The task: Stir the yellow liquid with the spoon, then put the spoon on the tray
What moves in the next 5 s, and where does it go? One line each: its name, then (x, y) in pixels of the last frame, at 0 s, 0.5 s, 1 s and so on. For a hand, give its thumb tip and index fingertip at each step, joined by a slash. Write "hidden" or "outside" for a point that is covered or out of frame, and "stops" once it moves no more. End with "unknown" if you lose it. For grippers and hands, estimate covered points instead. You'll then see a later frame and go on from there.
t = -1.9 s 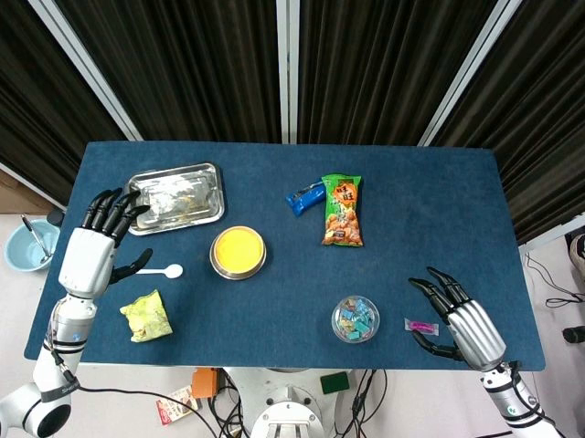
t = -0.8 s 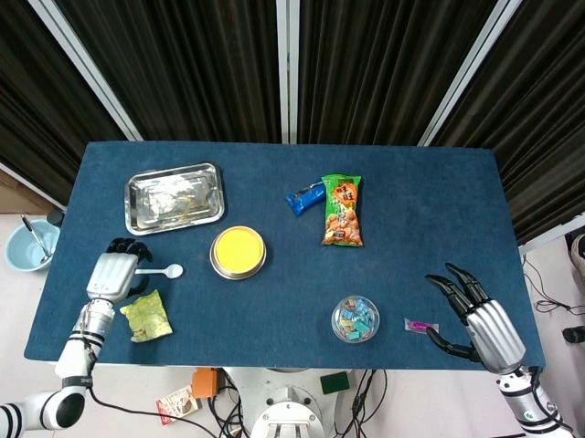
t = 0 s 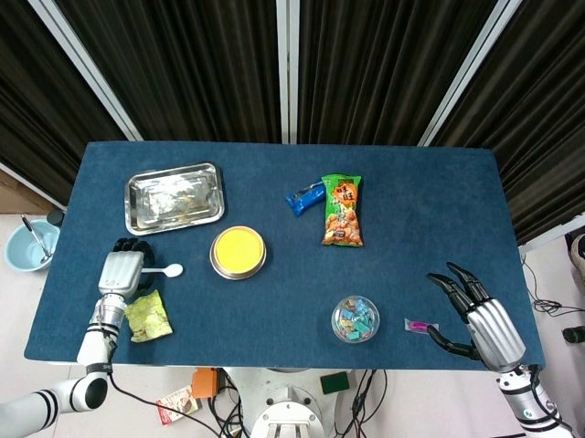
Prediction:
white plastic spoon: (160, 271) (160, 271) (157, 269) (185, 251) (218, 240) (227, 245) (228, 246) (229, 246) (229, 247) (230, 248) (234, 249)
left hand: (150, 275)/(151, 262) (150, 275)/(151, 264) (148, 272)/(150, 262) (174, 252)/(177, 240) (206, 241)/(211, 228) (214, 246)/(218, 233) (215, 249)/(218, 236) (220, 251)/(223, 235) (218, 251)/(222, 236) (222, 252)/(225, 236) (226, 252)/(229, 236)
right hand: (428, 327)/(427, 275) (429, 327)/(428, 274) (429, 327)/(428, 274) (433, 326)/(432, 274) (437, 326)/(438, 275) (438, 326)/(439, 274) (439, 327)/(441, 275) (442, 327)/(443, 275) stops

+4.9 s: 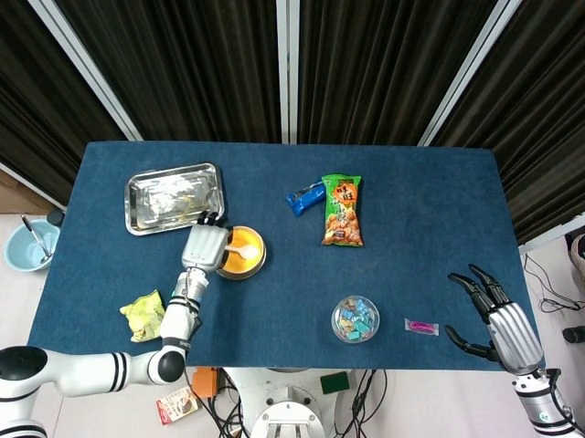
white plastic spoon: (234, 249) (235, 250) (234, 250) (232, 250) (228, 246) (229, 245) (230, 241) (228, 240) (229, 241) (227, 243) (215, 245)
left hand: (227, 252)/(230, 235) (222, 252)/(226, 236) (222, 251)/(225, 236) (219, 250)/(223, 235) (214, 244)/(219, 230) (221, 242)/(229, 227) (224, 241)/(232, 227) (224, 242)/(231, 230) (227, 244)/(234, 233) (225, 244)/(233, 234) (209, 244)/(215, 230)

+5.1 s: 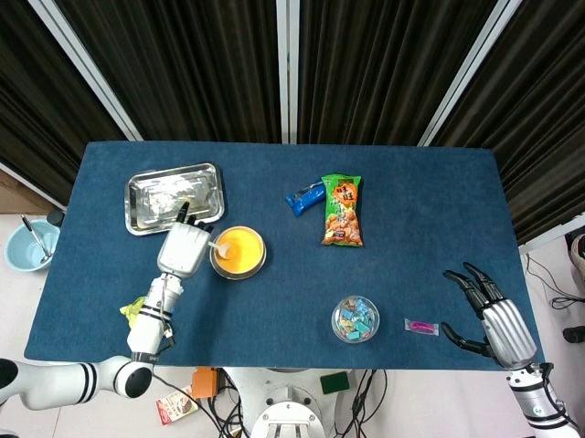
white plastic spoon: (213, 245) (213, 238) (213, 237) (226, 241) (224, 245) (210, 243) (210, 240) (213, 238) (223, 239) (228, 240) (202, 221)
left hand: (206, 245)/(211, 230) (202, 236)/(208, 222) (210, 237)/(218, 226) (226, 244)/(234, 234) (221, 244)/(229, 233) (199, 244)/(205, 227) (199, 240)/(205, 224) (207, 238)/(213, 224) (223, 241)/(230, 231) (226, 242)/(234, 231) (189, 222)/(192, 209)

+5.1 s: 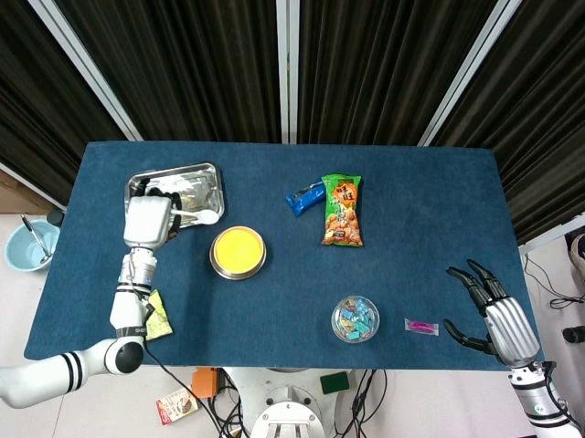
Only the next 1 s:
white plastic spoon: (194, 214) (162, 207) (166, 206)
left hand: (178, 217)/(179, 203) (148, 212)/(147, 199) (154, 218)/(150, 193)

